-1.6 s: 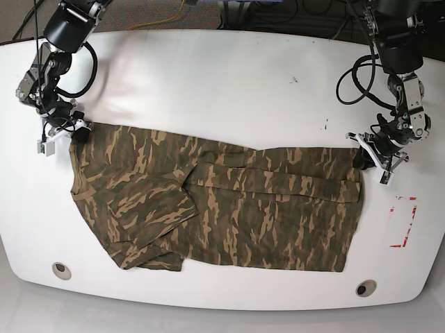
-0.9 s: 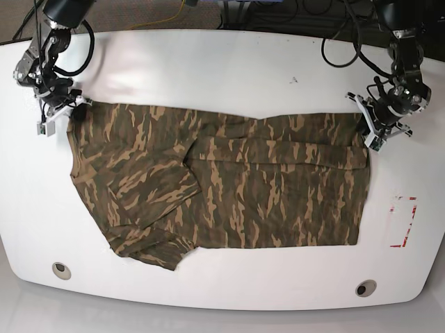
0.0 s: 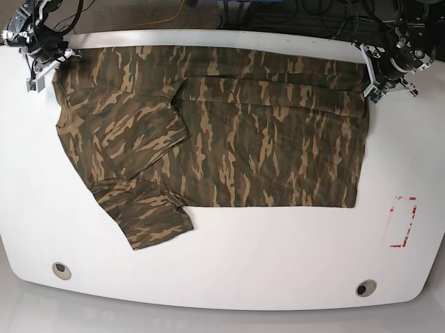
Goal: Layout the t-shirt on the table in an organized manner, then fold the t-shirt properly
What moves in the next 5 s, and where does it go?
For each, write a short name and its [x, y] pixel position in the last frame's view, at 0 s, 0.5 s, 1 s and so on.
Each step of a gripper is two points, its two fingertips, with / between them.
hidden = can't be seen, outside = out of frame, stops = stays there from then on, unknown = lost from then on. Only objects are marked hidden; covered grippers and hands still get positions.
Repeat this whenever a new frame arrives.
robot's left gripper: [367, 86]/[365, 85] [382, 78]/[380, 77] [409, 79]/[388, 66] [418, 103]/[396, 91] [427, 152]/[404, 142] [397, 206]/[373, 194] [381, 211]/[358, 199] [381, 211]/[359, 199] [381, 209]/[358, 197] [381, 207]/[358, 194] [379, 203]/[357, 191]
robot's right gripper: [64, 70]/[63, 70] [64, 66]/[62, 66] [62, 60]/[60, 60] [67, 69]/[47, 68] [61, 96]/[34, 97] [72, 155]/[47, 153] [92, 194]/[67, 191] [99, 205]/[76, 202] [106, 199]/[85, 194] [103, 197]/[102, 197] [102, 195]/[102, 195]

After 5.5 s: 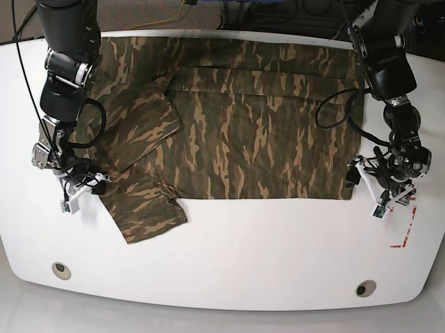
camouflage t-shirt: [201, 124] [201, 124] [201, 124] [201, 124] [202, 125] [203, 127] [203, 128] [204, 118] [209, 104] [213, 99] [214, 99]
robot's left gripper: [379, 201]/[349, 188] [365, 199]/[337, 190] [343, 202]/[315, 190] [334, 200]/[318, 193] [330, 195]/[328, 195] [336, 203]/[334, 202] [338, 206]/[336, 205] [342, 193]/[340, 192] [347, 160]/[345, 158] [360, 143]/[340, 128] [375, 164]/[349, 144]
robot's right gripper: [102, 194]/[101, 194] [102, 194]/[102, 194] [102, 194]/[102, 194] [101, 194]/[100, 194] [101, 194]/[100, 194] [100, 195]/[100, 195] [86, 201]/[85, 201] [71, 173]/[70, 173] [79, 133]/[78, 133] [102, 107]/[77, 113] [94, 147]/[61, 154]

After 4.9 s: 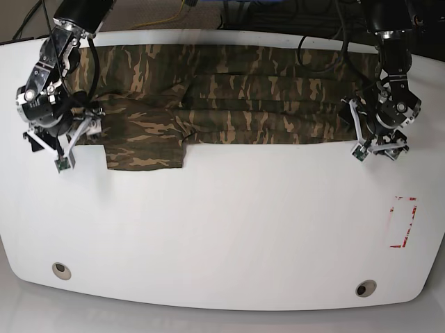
robot's left gripper: [371, 154]/[346, 134] [384, 194]/[357, 173] [385, 190]/[357, 169] [394, 184]/[366, 163] [395, 177]/[368, 157] [396, 177]/[368, 158] [396, 177]/[368, 157] [395, 177]/[368, 157] stops
robot's right gripper: [92, 134]/[59, 141] [116, 169]/[87, 169] [124, 166]/[99, 163] [120, 170]/[95, 167] [116, 170]/[90, 167] [130, 167]/[104, 164] [142, 165]/[124, 164] [134, 159]/[133, 159] [146, 149]/[145, 150] [168, 92]/[167, 92] [180, 65]/[179, 66]

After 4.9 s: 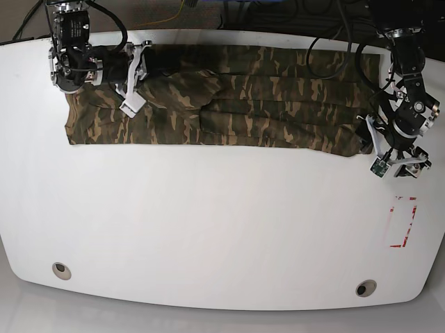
robot's left gripper: [392, 176]/[364, 157] [392, 175]/[364, 155] [402, 177]/[374, 159] [424, 170]/[391, 153] [393, 161]/[376, 154] [372, 151]/[369, 150] [399, 159]/[372, 154] [387, 150]/[361, 147] [377, 159]/[352, 154] [371, 160]/[346, 154] [365, 158]/[355, 156]
robot's right gripper: [178, 70]/[178, 70] [186, 50]/[169, 63] [167, 95]/[143, 105] [160, 119]/[141, 127] [150, 122]/[150, 123] [151, 117]/[151, 117] stops

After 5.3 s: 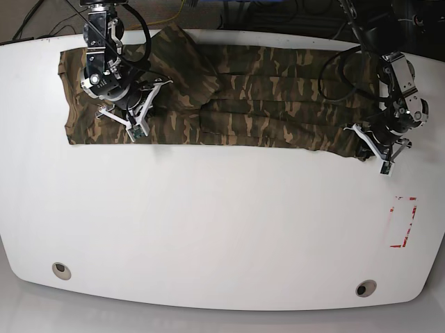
robot's left gripper: [361, 159]/[359, 159] [371, 170]/[369, 170] [377, 142]/[375, 141] [375, 106]/[374, 106] [391, 105]/[367, 94] [411, 115]/[384, 100] [442, 129]/[414, 114] [443, 120]/[413, 114] [380, 138]/[349, 123] [361, 105]/[330, 89] [363, 86]/[332, 71]
robot's right gripper: [152, 116]/[152, 117] [152, 116]/[152, 116] [152, 117]/[152, 117] [156, 117]/[155, 117] [156, 117]/[155, 117] [155, 119]/[155, 119] [155, 121]/[155, 121] [157, 125]/[157, 125] [184, 121]/[184, 121] [177, 99]/[177, 99] [170, 91]/[170, 91]

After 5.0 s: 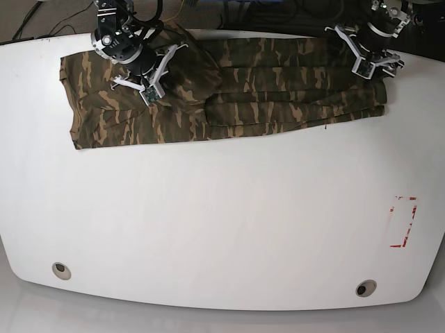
camouflage t-shirt: [215, 88] [210, 104] [208, 109] [208, 113] stops
robot's left gripper: [362, 85]/[332, 70] [364, 100]/[336, 85] [366, 118]/[339, 102] [363, 134]/[336, 118] [375, 151]/[346, 134] [430, 140]/[399, 134] [408, 130]/[381, 127] [387, 131]/[362, 127] [374, 129]/[350, 126] [359, 133]/[335, 128] [350, 129]/[340, 127]
robot's right gripper: [170, 89]/[169, 89] [154, 106]/[154, 106] [149, 109]/[149, 109] [149, 109]/[148, 109] [149, 109]/[149, 109] [149, 109]/[148, 109] [152, 109]/[152, 109] stops

